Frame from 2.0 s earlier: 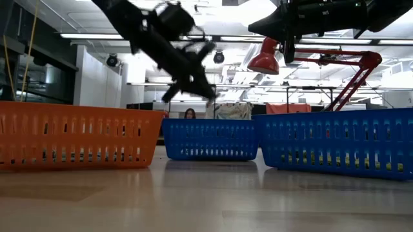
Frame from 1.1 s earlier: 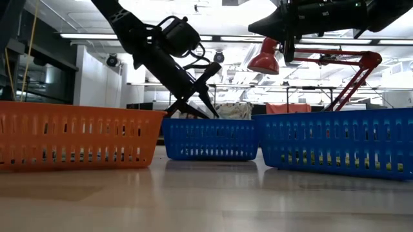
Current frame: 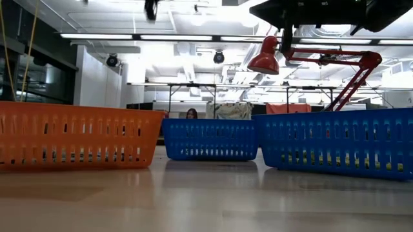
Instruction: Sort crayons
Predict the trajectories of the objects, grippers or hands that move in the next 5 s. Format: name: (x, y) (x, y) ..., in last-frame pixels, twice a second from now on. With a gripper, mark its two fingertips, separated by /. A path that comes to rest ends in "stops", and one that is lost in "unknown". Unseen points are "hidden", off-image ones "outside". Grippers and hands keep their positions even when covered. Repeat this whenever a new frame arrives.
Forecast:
brownish crayon: hidden hidden hidden hidden hidden hidden hidden hidden hidden (249, 21) (231, 58)
robot's left gripper: outside outside outside (180, 1)/outside stops
robot's right gripper: (249, 12)/(249, 12) (249, 12)/(249, 12) (249, 50)/(250, 52) (278, 122)/(284, 124) (289, 152)/(295, 152) (297, 157)/(299, 157) (288, 121)/(289, 121) (254, 51)/(254, 51) (247, 21)/(247, 21) (247, 20)/(247, 20) (238, 47)/(238, 47)

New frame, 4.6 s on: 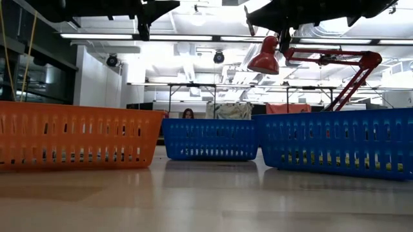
brownish crayon: (249, 21) (226, 68) (209, 104) (204, 115) hidden hidden hidden hidden hidden hidden hidden
robot's left gripper: (180, 3)/outside (180, 4)/outside (180, 5)/outside (180, 5)/outside (180, 8)/outside (180, 8)/(180, 0) (180, 8)/(180, 0) (162, 65)/(166, 62) (116, 126)/(120, 126) (110, 141)/(114, 142) (108, 147)/(111, 148)
robot's right gripper: (247, 20)/(247, 20) (230, 59)/(230, 59) (209, 112)/(209, 112) (206, 117)/(209, 119) (215, 83)/(222, 92) (242, 12)/(243, 29) (243, 5)/(243, 22) (243, 14)/(245, 30) (243, 15)/(245, 31) stops

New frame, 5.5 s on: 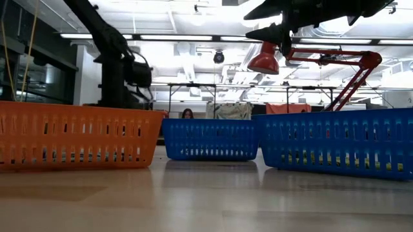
red crayon: hidden (168, 5) (169, 11) (170, 15) (170, 14) (189, 17) (207, 32) (214, 74) (211, 99) hidden hidden
robot's left gripper: (112, 138)/(112, 138) (163, 43)/(163, 43) (172, 9)/(172, 9) (171, 19)/(171, 19) (171, 19)/(171, 19) (173, 19)/(173, 19) (214, 39)/(214, 38) (210, 71)/(210, 71) (210, 101)/(210, 101) (207, 112)/(207, 112) (203, 127)/(203, 127)
robot's right gripper: (243, 19)/(246, 35) (243, 19)/(246, 35) (243, 19)/(246, 35) (243, 19)/(246, 35) (243, 19)/(246, 35) (243, 19)/(246, 35) (243, 21)/(246, 36) (243, 20)/(246, 36) (244, 25)/(247, 41) (245, 31)/(249, 46) (247, 37)/(251, 51)

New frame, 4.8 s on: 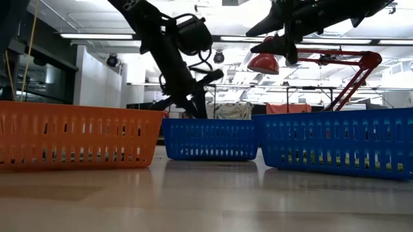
robot's left gripper: (205, 123)/(205, 123) (204, 133)/(204, 133) (202, 133)/(205, 132) (202, 133)/(209, 129) (203, 125)/(211, 121) (204, 96)/(211, 91) (199, 59)/(205, 53) (185, 2)/outside outside (151, 13)/(151, 5) (151, 16)/(151, 9)
robot's right gripper: (247, 37)/(251, 51) (247, 39)/(252, 53) (247, 40)/(252, 53) (247, 40)/(253, 53) (247, 41)/(253, 54) (248, 42)/(253, 55) (248, 42)/(254, 55) (247, 42)/(253, 55) (244, 28)/(249, 44) (243, 20)/(246, 36) (244, 24)/(247, 40)

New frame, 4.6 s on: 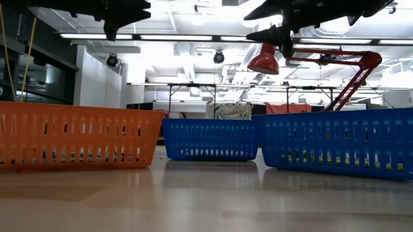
dark crayon: hidden hidden hidden hidden hidden hidden hidden (245, 6) hidden (232, 5) (217, 51)
robot's right gripper: (243, 20)/(246, 37) (246, 33)/(251, 49) (303, 109)/(314, 111) (312, 139)/(323, 140) (315, 149)/(324, 148) (319, 152)/(326, 152) (324, 153)/(324, 153) (263, 74)/(263, 74) outside outside (220, 56)/(220, 56)

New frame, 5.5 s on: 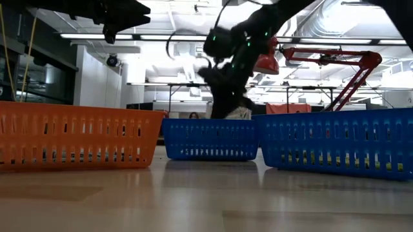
robot's left gripper: (151, 20)/(151, 13) (151, 20)/(151, 13) (151, 20)/(151, 13) (151, 20)/(151, 13) (151, 20)/(151, 13) (151, 20)/(151, 13) (151, 20)/(151, 13) (150, 23)/(150, 16) (150, 22)/(150, 15) (150, 22)/(150, 15) (147, 33)/(150, 29)
robot's right gripper: (213, 120)/(213, 120) (219, 137)/(219, 137) (220, 144)/(220, 144) (218, 143)/(221, 144) (215, 142)/(225, 146) (214, 140)/(223, 144) (218, 95)/(224, 99) (230, 19)/(233, 31) (232, 6)/(234, 20) stops

